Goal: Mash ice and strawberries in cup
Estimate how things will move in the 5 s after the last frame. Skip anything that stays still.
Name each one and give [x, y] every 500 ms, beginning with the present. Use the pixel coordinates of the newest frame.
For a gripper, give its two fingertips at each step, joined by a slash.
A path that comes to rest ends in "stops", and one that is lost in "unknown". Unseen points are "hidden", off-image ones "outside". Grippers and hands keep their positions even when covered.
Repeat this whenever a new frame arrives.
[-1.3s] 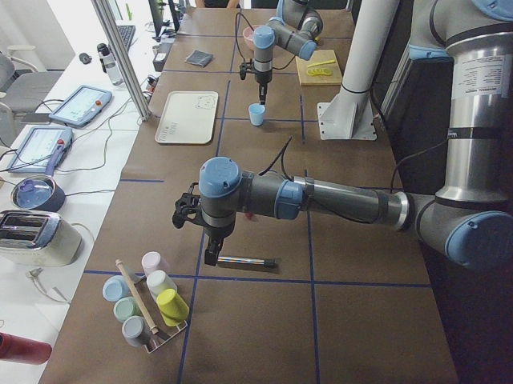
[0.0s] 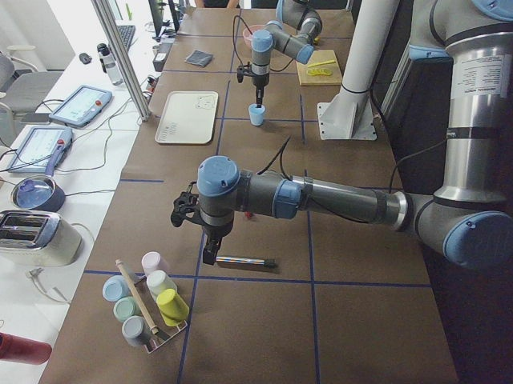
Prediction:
robot's left gripper: [212, 260]/[222, 232] [211, 259]/[221, 231] [212, 255]/[221, 228] [218, 232]/[225, 208] [228, 222]/[231, 200] [243, 218]/[242, 199] [252, 217]/[251, 199] [252, 220]/[252, 203] stops
robot's right gripper: [259, 108]/[259, 104] [258, 110]/[259, 98] [254, 106]/[256, 94] [246, 85]/[248, 75] [240, 57]/[239, 48] [236, 34]/[234, 25] [237, 26]/[235, 18] stops

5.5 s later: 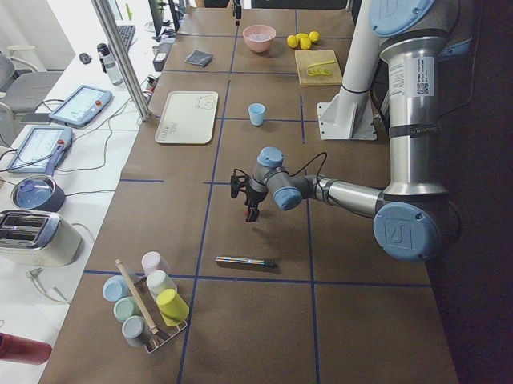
robot's left gripper: [248, 221]/[247, 206] [247, 222]/[246, 207] [247, 222]/[246, 208] [246, 217]/[245, 211] [234, 197]/[233, 191] [226, 140]/[224, 135] [245, 113]/[243, 108] [250, 107]/[248, 103] [258, 108]/[256, 104] stops
robot's right gripper: [237, 26]/[235, 18] [238, 26]/[235, 18] [238, 26]/[235, 18] [238, 26]/[235, 18] [237, 24]/[235, 15] [237, 15]/[235, 7] [239, 7]/[236, 1] stops

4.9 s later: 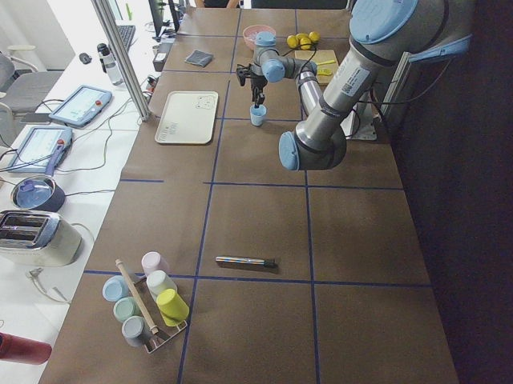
robot's left gripper: [256, 108]/[254, 102] [256, 109]/[252, 97] [245, 113]/[243, 100] [229, 131]/[230, 117] [217, 156]/[221, 140] [216, 199]/[223, 180] [225, 238]/[232, 217] [227, 268]/[230, 245] [232, 271]/[233, 248] [234, 271]/[236, 248] [235, 273]/[237, 250]
robot's right gripper: [242, 6]/[239, 0] [242, 7]/[239, 1] [244, 5]/outside [252, 4]/outside stops

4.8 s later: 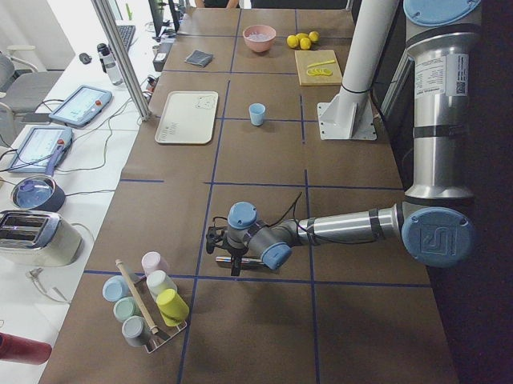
steel muddler with black tip: [246, 262] [246, 260] [245, 259] [245, 258] [233, 215] [220, 168] [216, 130] [227, 106] [238, 85] [242, 84] [247, 83]
robot's left gripper: [235, 272]/[237, 249] [236, 273]/[237, 250] [236, 271]/[238, 253] [236, 264]/[236, 256] [223, 231]/[225, 224] [207, 170]/[210, 164] [203, 120]/[207, 115] [220, 90]/[224, 85] [230, 85]/[235, 80] [244, 81]/[248, 77] [247, 76]/[252, 72]

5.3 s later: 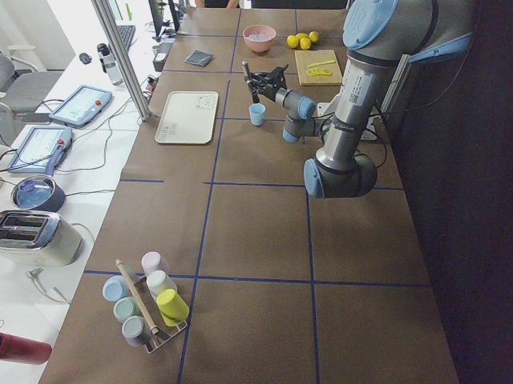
steel muddler with black tip: [250, 82] [250, 87] [249, 91] [249, 93] [249, 96] [250, 97] [243, 94] [231, 87] [220, 81] [214, 110] [220, 144]
robot's left gripper: [245, 78]/[249, 74] [243, 83]/[248, 79] [243, 85]/[247, 82] [243, 87]/[247, 84] [243, 92]/[247, 89] [244, 93]/[248, 90] [243, 86]/[247, 82] [237, 67]/[241, 63] [218, 75]/[222, 70] [203, 110]/[205, 104] [203, 143]/[203, 136]

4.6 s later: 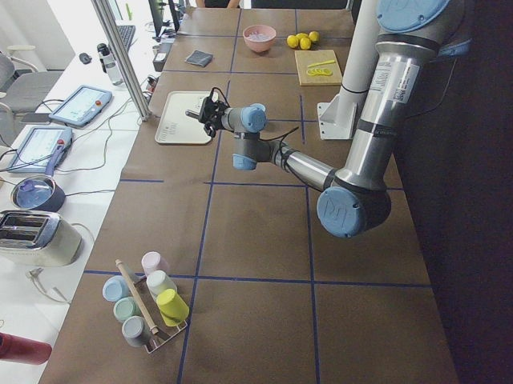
steel muddler with black tip: [212, 121] [223, 154] [233, 187] [240, 214] [246, 238] [249, 253] [249, 257] [249, 261] stops
robot's left gripper: [202, 122]/[204, 115] [206, 152]/[205, 144] [225, 191]/[224, 183] [232, 227]/[233, 220] [238, 250]/[239, 243] [241, 259]/[242, 252] [241, 260]/[242, 254] [237, 266]/[240, 249] [236, 255]/[242, 234] [222, 241]/[231, 218] [224, 270]/[231, 241]

